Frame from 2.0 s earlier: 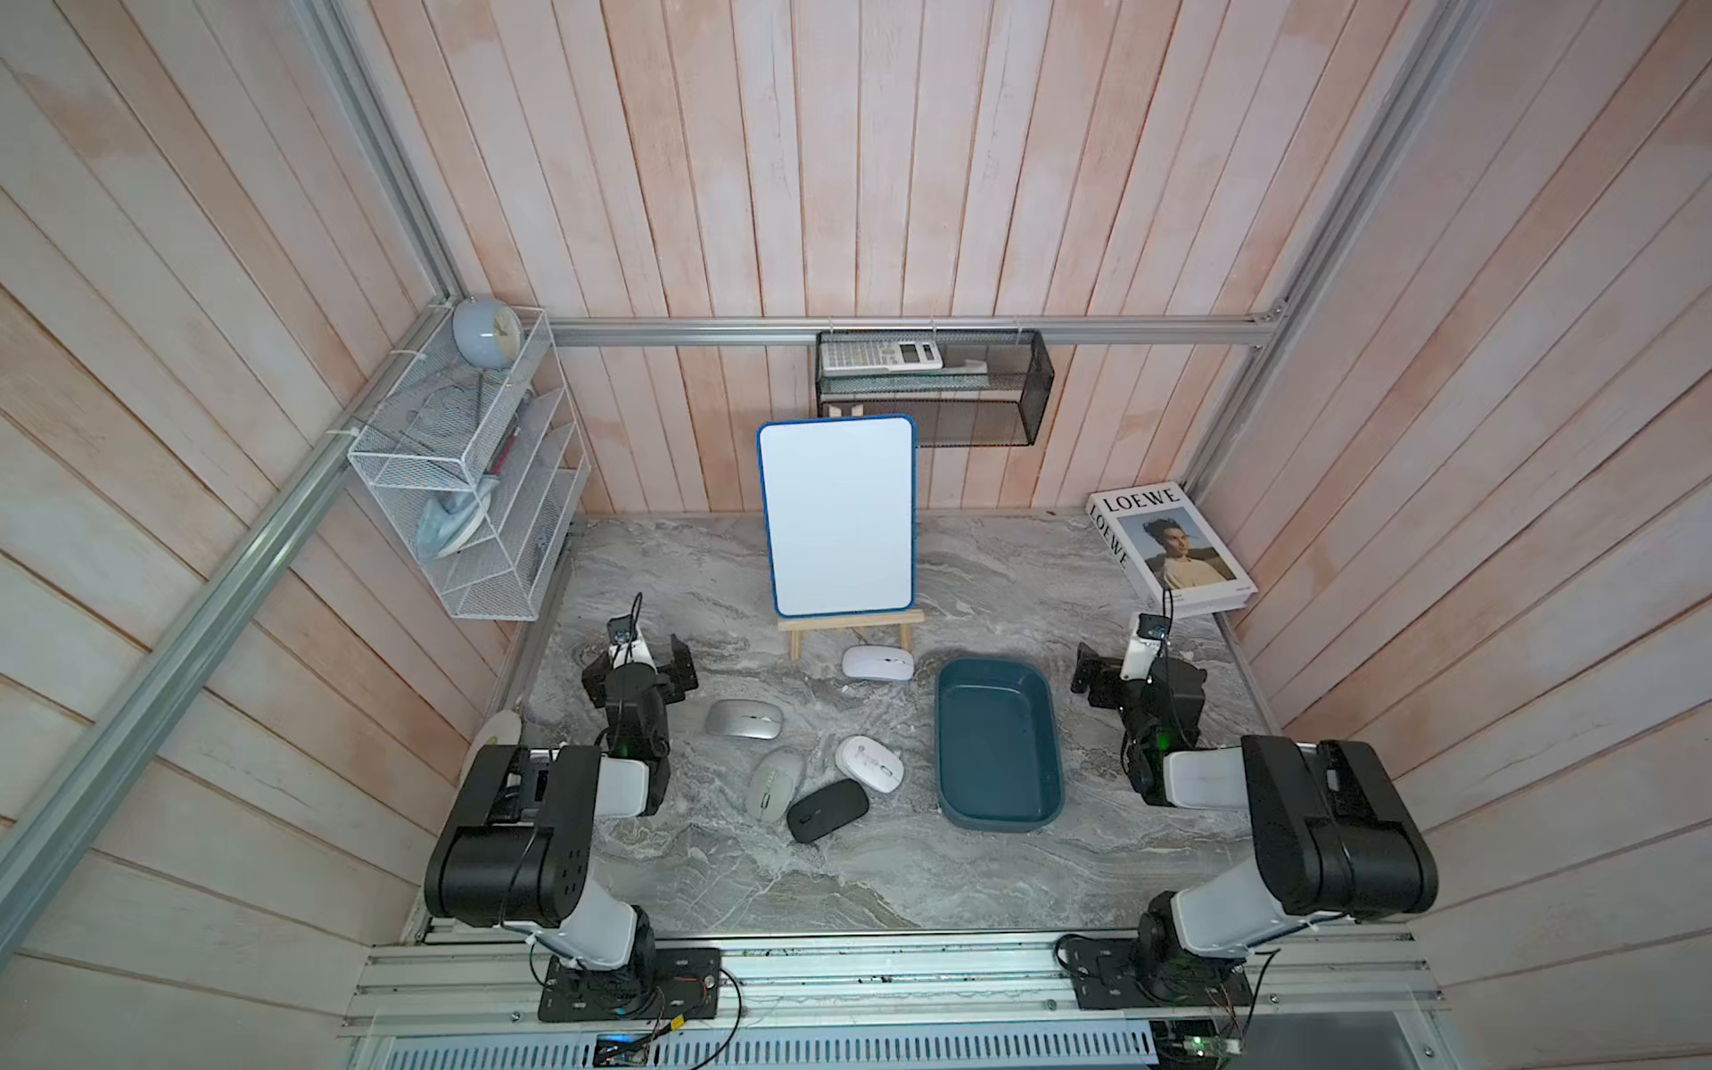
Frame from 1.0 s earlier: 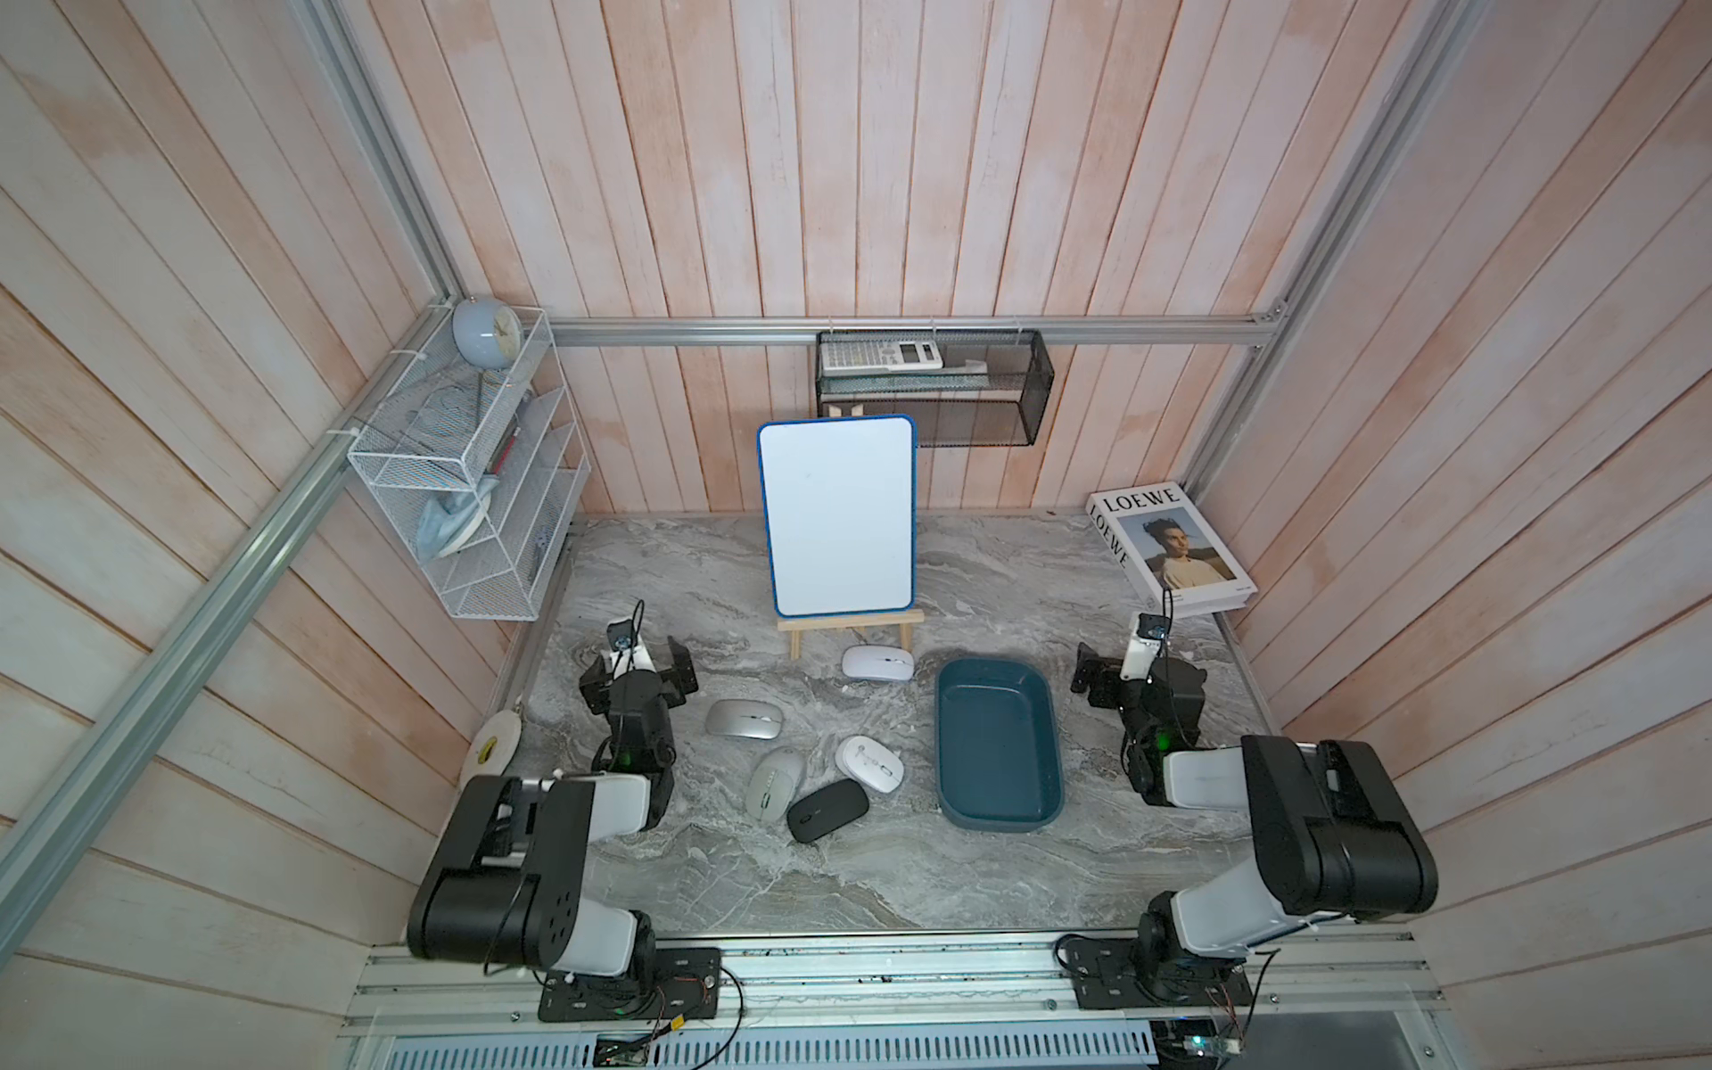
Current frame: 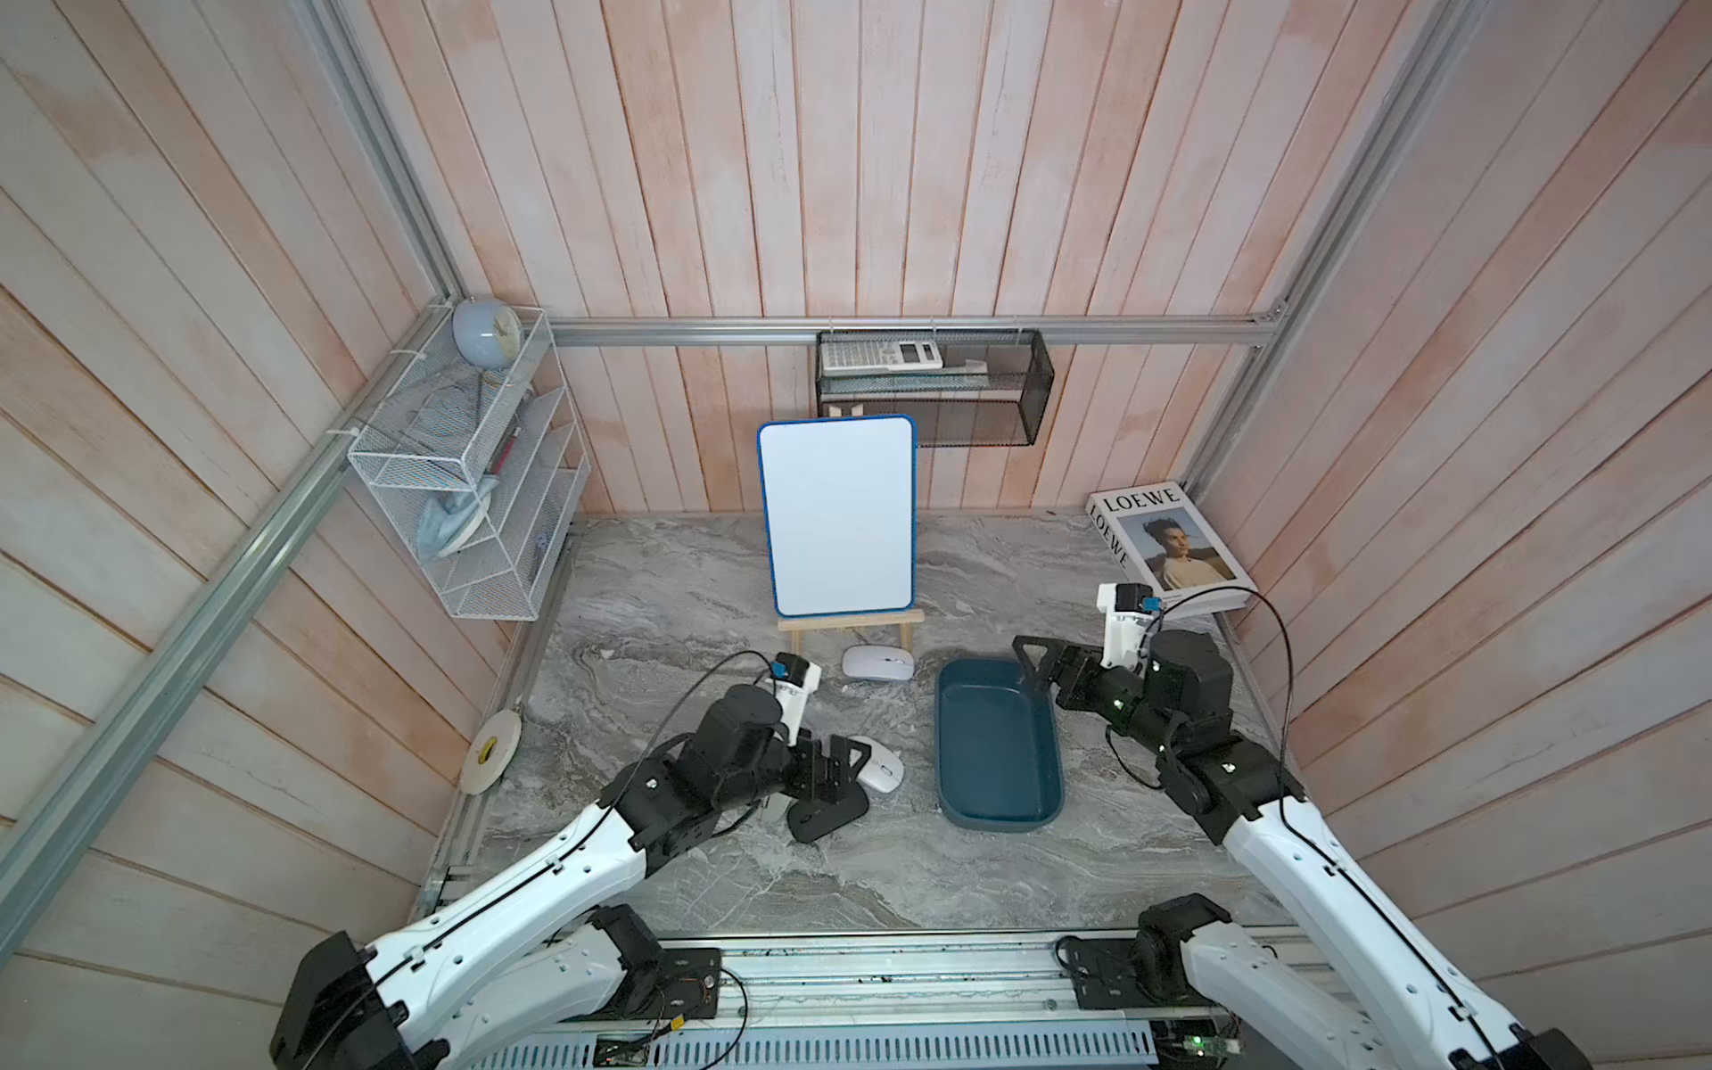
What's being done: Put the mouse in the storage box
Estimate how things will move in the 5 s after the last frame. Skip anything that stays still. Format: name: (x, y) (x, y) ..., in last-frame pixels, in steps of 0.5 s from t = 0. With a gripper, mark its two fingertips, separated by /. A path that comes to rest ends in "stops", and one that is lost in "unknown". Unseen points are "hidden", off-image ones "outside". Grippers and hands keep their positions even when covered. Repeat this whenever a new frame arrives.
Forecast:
black mouse: (827, 811) (827, 811) (827, 811) (827, 811) (827, 811) hidden hidden (861, 778) (877, 767) (890, 762) (897, 760)
robot's left gripper: (811, 736)/(870, 753) (831, 751)/(877, 809) (811, 779)/(854, 837) (820, 791)/(863, 844) (826, 822)/(871, 865) (812, 833)/(861, 869) (818, 842)/(853, 868) (825, 808)/(863, 837) (849, 768)/(884, 803) stops
robot's right gripper: (1016, 640)/(1062, 647) (1022, 652)/(1071, 663) (1025, 654)/(1075, 665) (1022, 655)/(1073, 666) (1022, 651)/(1074, 661) (1022, 651)/(1074, 661) (1022, 652)/(1073, 663) (1016, 646)/(1063, 660) (918, 696)/(943, 713) (893, 720)/(908, 735) (892, 730)/(904, 743)

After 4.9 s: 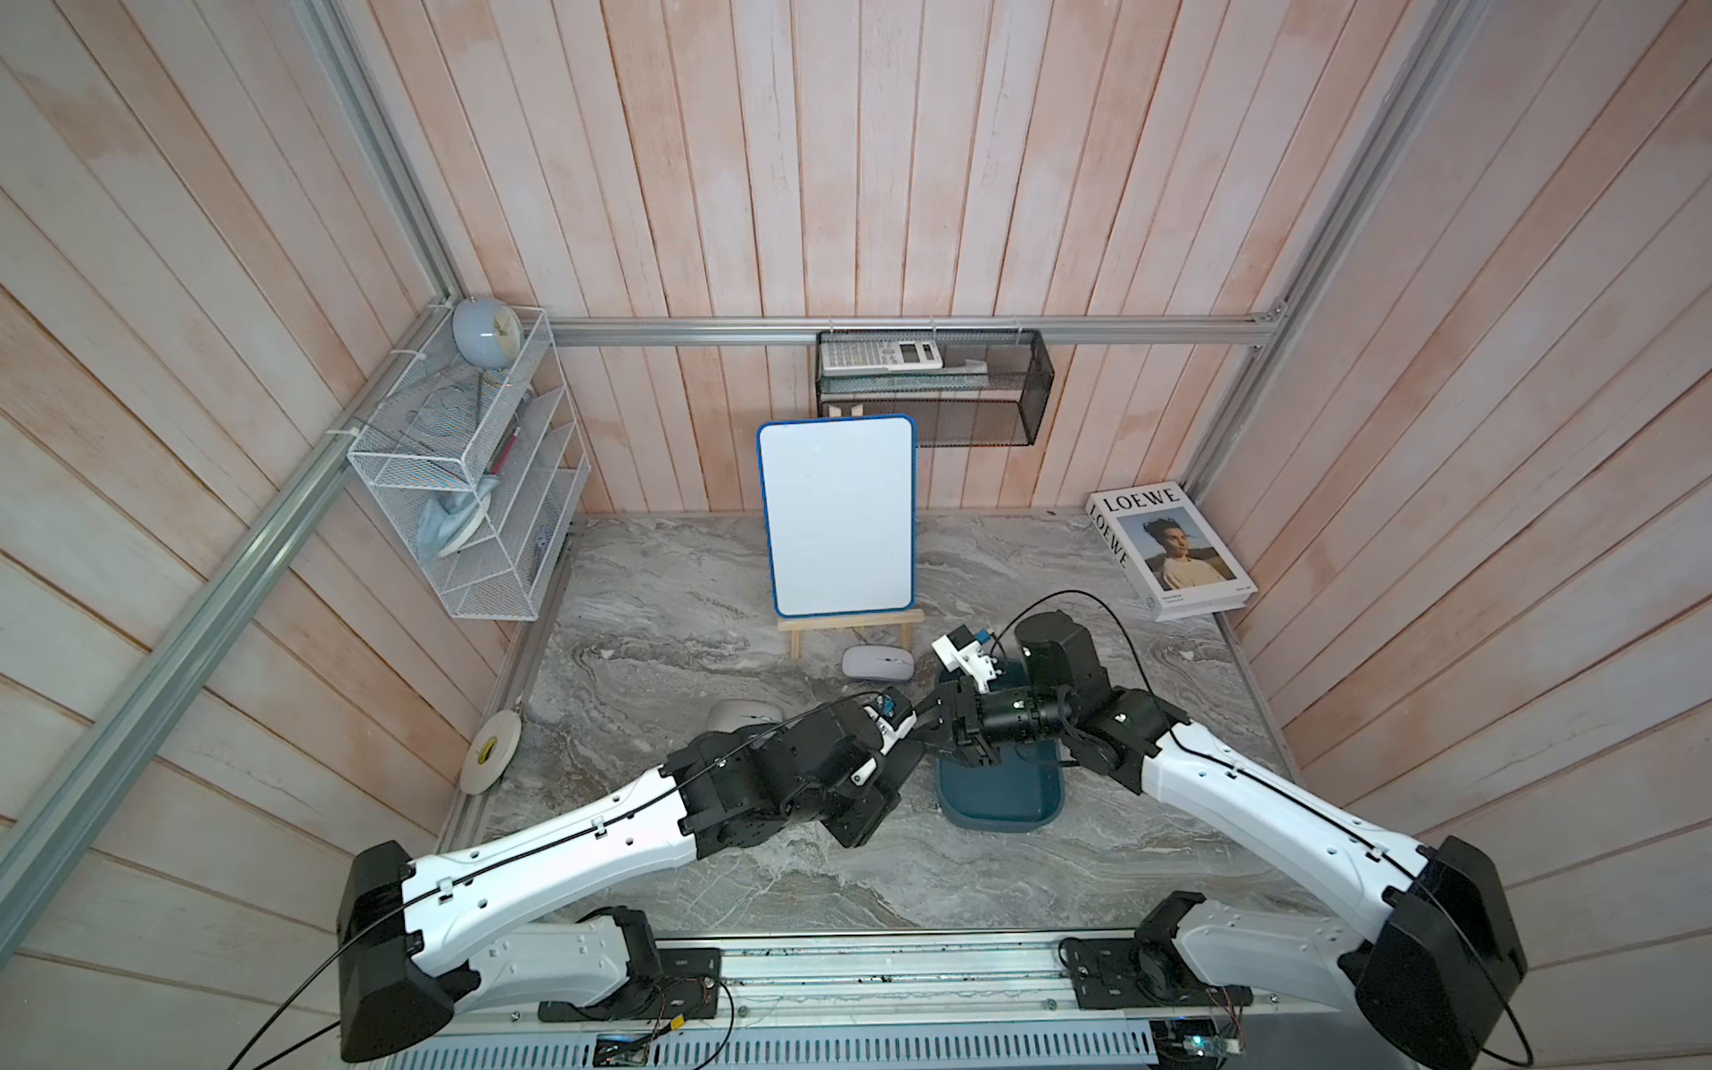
black mouse: (896, 760) (898, 760) (899, 758) (899, 746) (959, 710) (1012, 686) (992, 690) (986, 697) (976, 706) stops
robot's left gripper: (860, 767)/(895, 801) (862, 768)/(897, 802) (862, 771)/(897, 805) (849, 767)/(897, 814) (810, 753)/(865, 792) (800, 752)/(855, 788) (795, 755)/(852, 788) (796, 758)/(853, 791) (799, 760)/(854, 794) (728, 753)/(797, 750) (734, 775)/(802, 775)
robot's right gripper: (892, 729)/(904, 742) (894, 739)/(903, 748) (893, 744)/(900, 751) (888, 738)/(895, 745) (1016, 642)/(1021, 653) (1012, 674)/(1020, 683) (997, 671)/(1006, 679) (993, 672)/(1004, 682) (998, 678)/(1020, 694) (1015, 651)/(1043, 665) (1020, 654)/(1050, 670)

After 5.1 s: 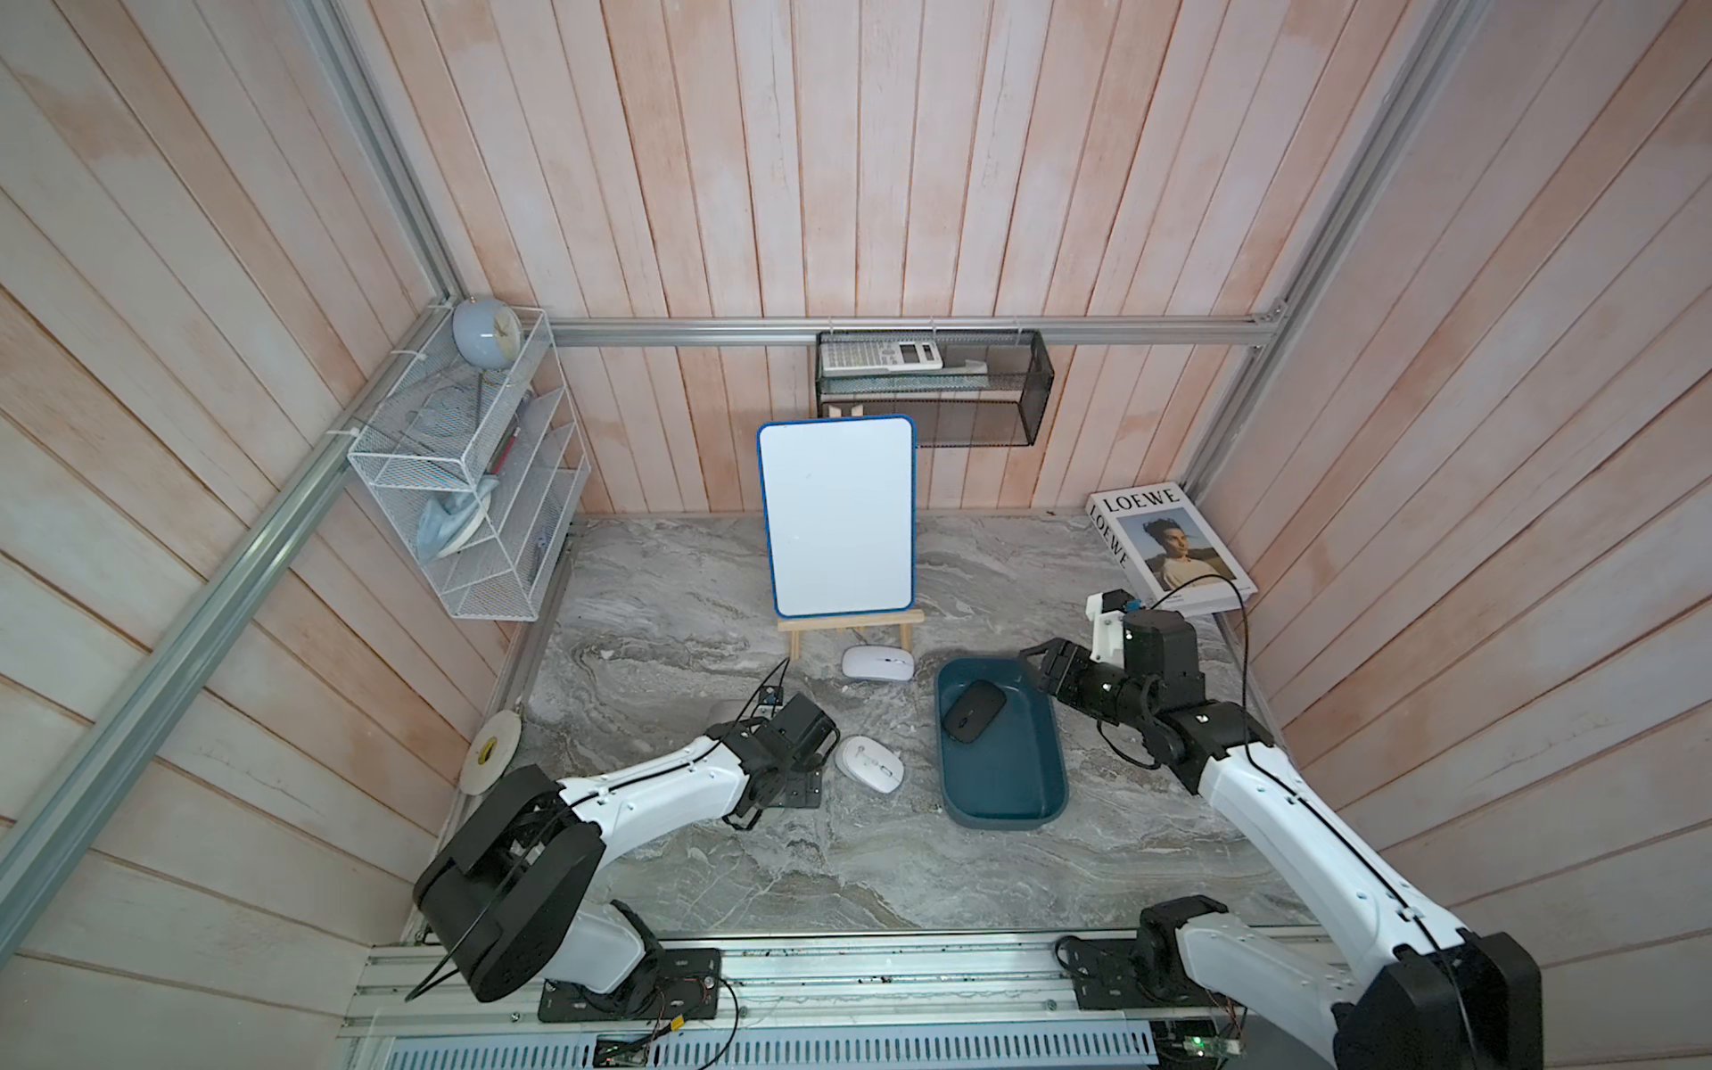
matte grey mouse: (773, 786) (773, 786) hidden (840, 736) (870, 733) (879, 735) (880, 736) (880, 736) (880, 736) (888, 728) (942, 718)
robot's left gripper: (737, 779)/(804, 781) (745, 784)/(808, 785) (757, 784)/(801, 784) (813, 744)/(855, 754) (865, 720)/(901, 748) (870, 724)/(902, 760) (871, 726)/(902, 762) (871, 728)/(903, 763) (871, 728)/(903, 764) (867, 723)/(907, 766) (851, 711)/(903, 758)
robot's right gripper: (1020, 655)/(1049, 670) (1018, 658)/(1048, 673) (1018, 658)/(1048, 674) (999, 666)/(1026, 684) (912, 692)/(936, 711) (883, 712)/(906, 731) (870, 732)/(890, 744) (868, 745)/(886, 754) (866, 741)/(883, 749) (870, 732)/(886, 740) (955, 687)/(971, 700)

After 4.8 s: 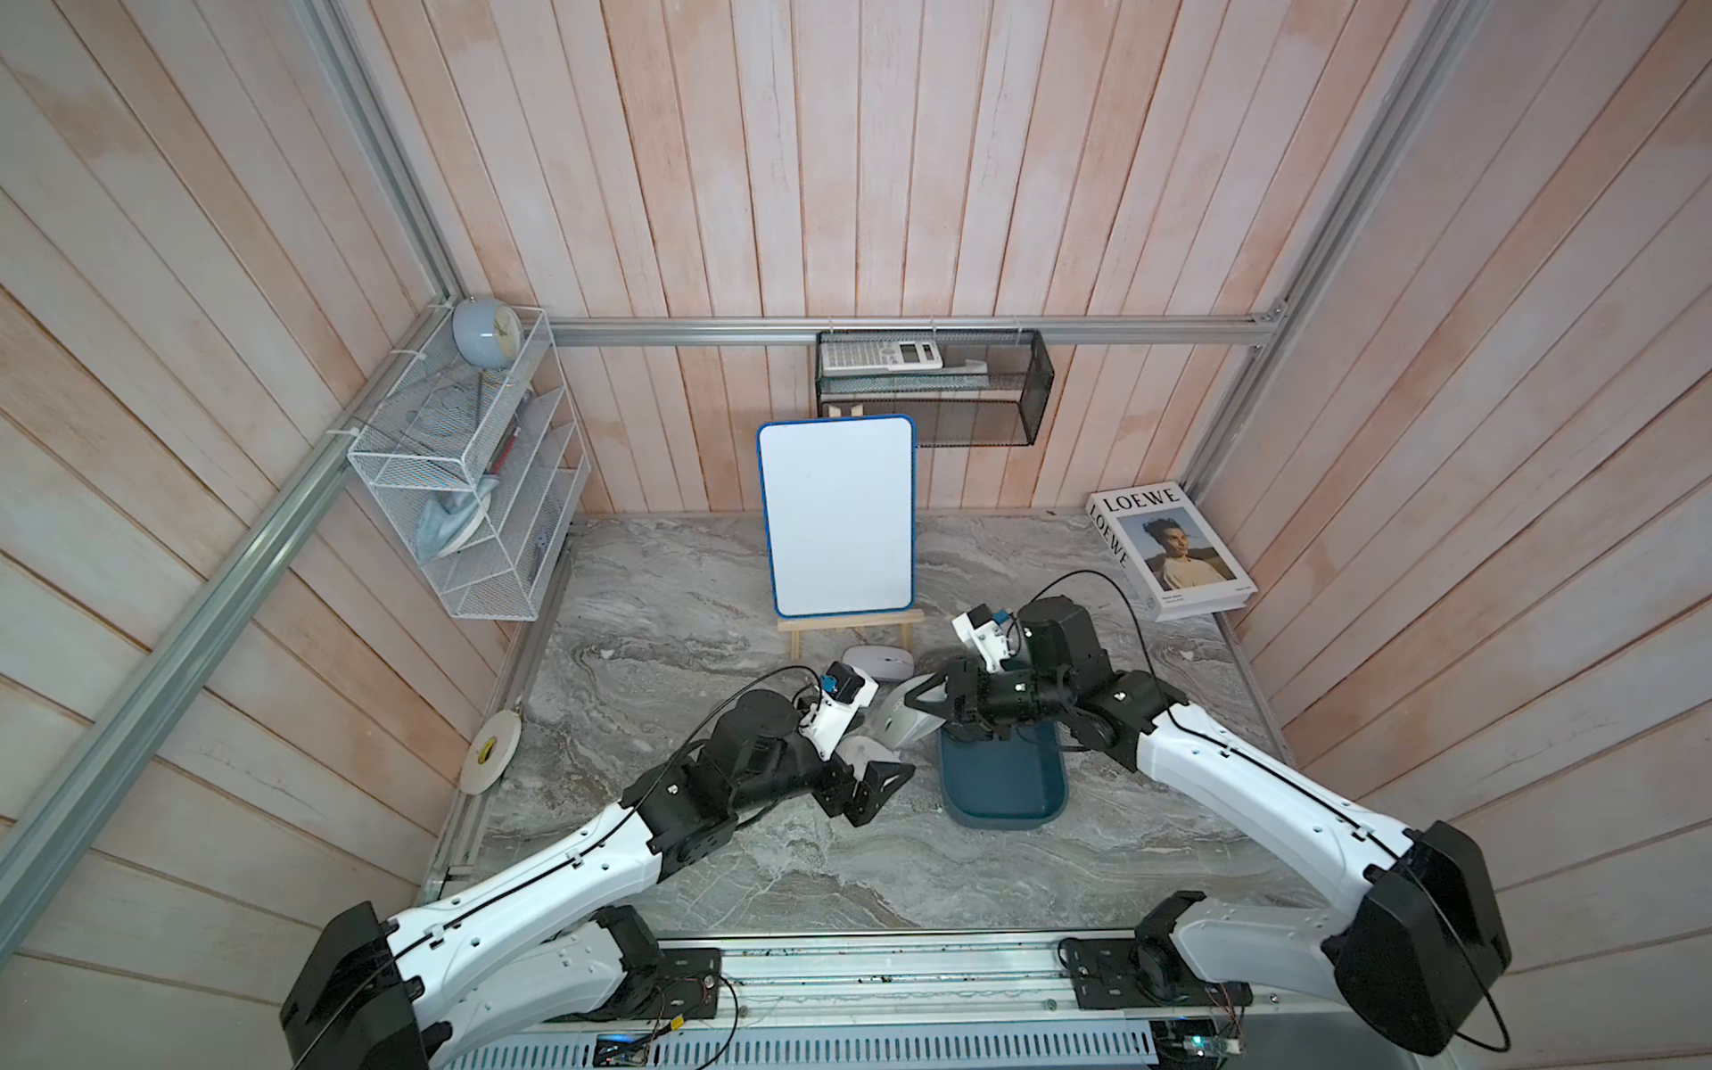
matte grey mouse: (907, 712) (995, 728) (983, 777) (968, 786) stops
silver mouse: hidden hidden hidden hidden hidden hidden hidden (744, 720) (745, 729) (748, 743) (772, 761)
robot's left gripper: (864, 720)/(912, 770) (826, 712)/(883, 752) (822, 721)/(880, 758) (820, 725)/(878, 762) (820, 727)/(878, 763) (813, 723)/(873, 757) (728, 720)/(793, 703) (732, 681)/(793, 705) (743, 702)/(793, 727) (737, 713)/(790, 730) (762, 754)/(820, 761)
robot's right gripper: (907, 699)/(922, 711) (986, 717)/(1005, 728) (968, 771)/(991, 781) (947, 775)/(969, 784) (947, 779)/(985, 789) (956, 769)/(1001, 776) (973, 725)/(1019, 730) stops

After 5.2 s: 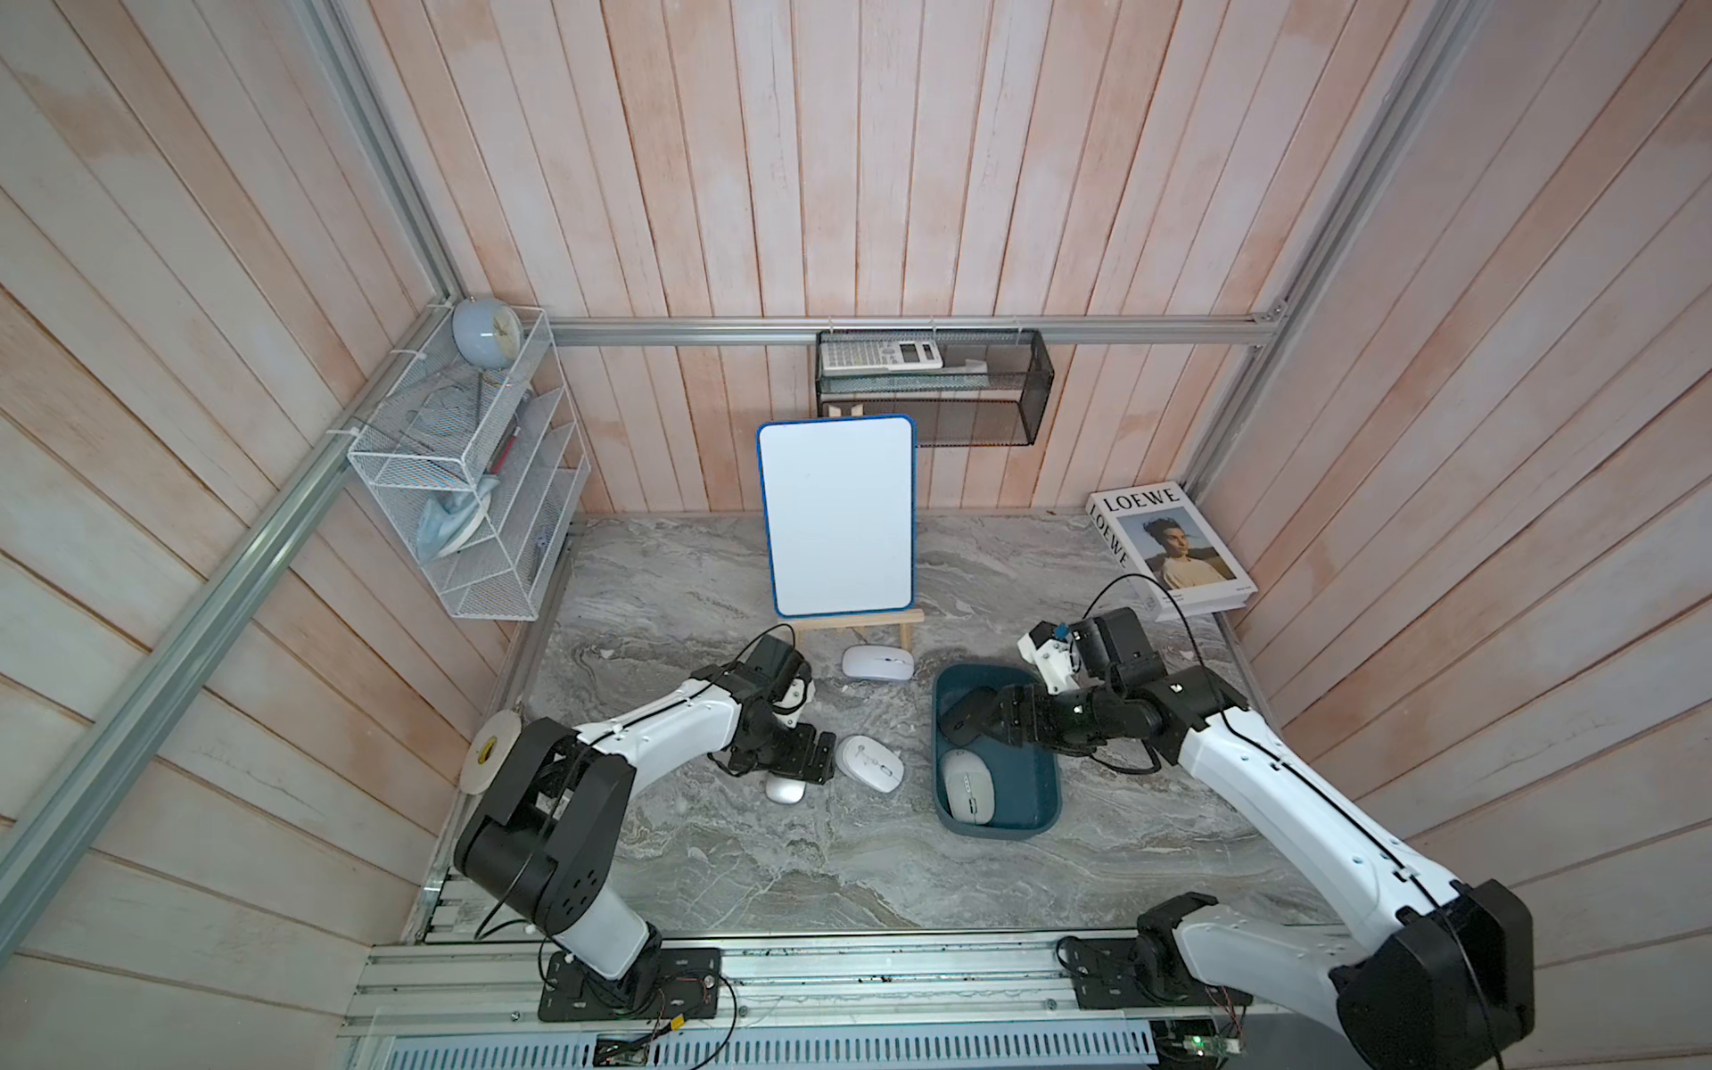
silver mouse: (784, 768) (789, 768) (795, 768) hidden (805, 712) (832, 716) (845, 719) (845, 720) (845, 720) (845, 717) (944, 693)
robot's left gripper: (773, 765)/(832, 774) (761, 775)/(826, 785) (778, 778)/(829, 782) (779, 768)/(819, 771) (779, 732)/(821, 740) (810, 733)/(849, 748) (820, 736)/(856, 754) (823, 735)/(859, 753) (824, 734)/(860, 752) (809, 722)/(869, 752) (786, 704)/(850, 734)
robot's right gripper: (977, 726)/(1020, 734) (981, 727)/(1024, 735) (983, 725)/(1026, 733) (984, 725)/(1027, 733) (971, 711)/(1008, 728) (868, 689)/(898, 706) (849, 692)/(875, 708) (840, 712)/(860, 724) (835, 719)/(846, 725) (834, 717)/(845, 723) (927, 670)/(937, 679)

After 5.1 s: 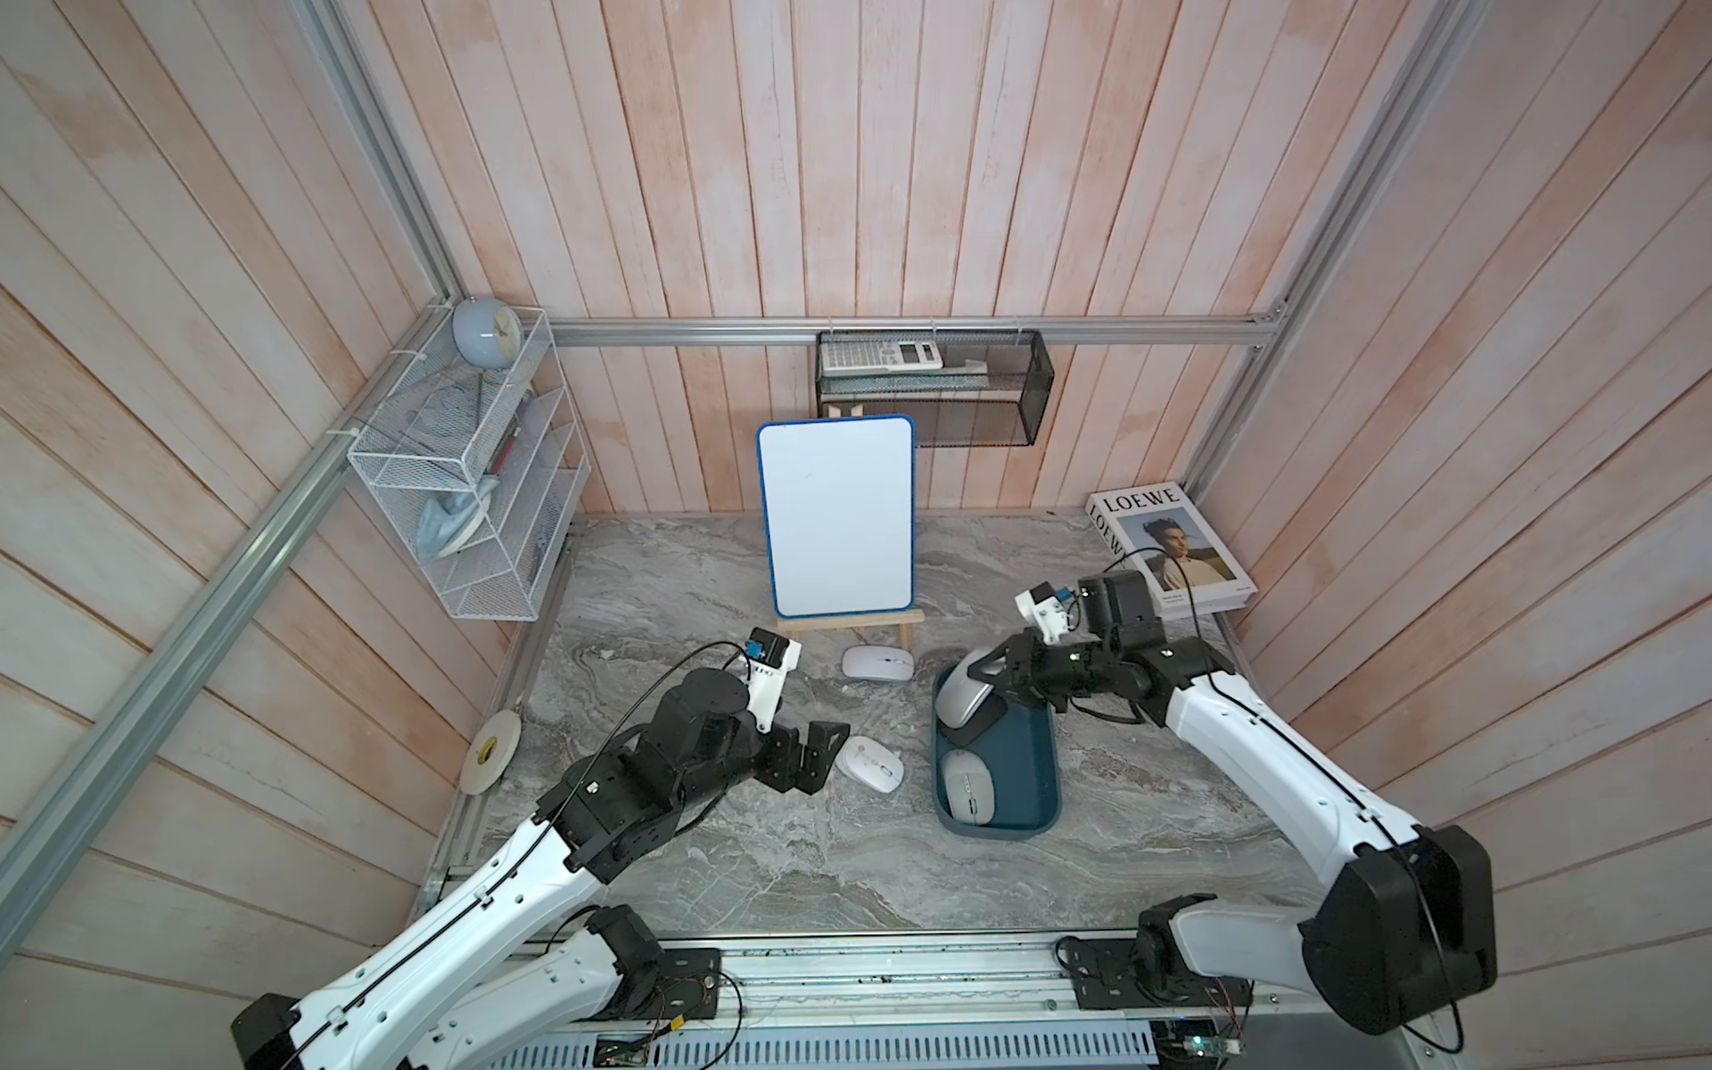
silver mouse: (968, 687) (1013, 744) (1018, 772) (1011, 786) stops
robot's left gripper: (782, 702)/(847, 730) (776, 705)/(842, 730) (778, 706)/(844, 732) (779, 708)/(846, 733) (784, 711)/(850, 736) (786, 713)/(851, 738) (747, 739)/(808, 718) (783, 745)/(843, 709) (841, 760)/(894, 718) (837, 780)/(884, 734) (844, 795)/(888, 757)
robot's right gripper: (968, 672)/(978, 681) (1011, 733)/(1026, 740) (1013, 764)/(1030, 766) (997, 775)/(1014, 778) (993, 773)/(1016, 776) (1000, 773)/(1032, 776) (1009, 724)/(1046, 725) stops

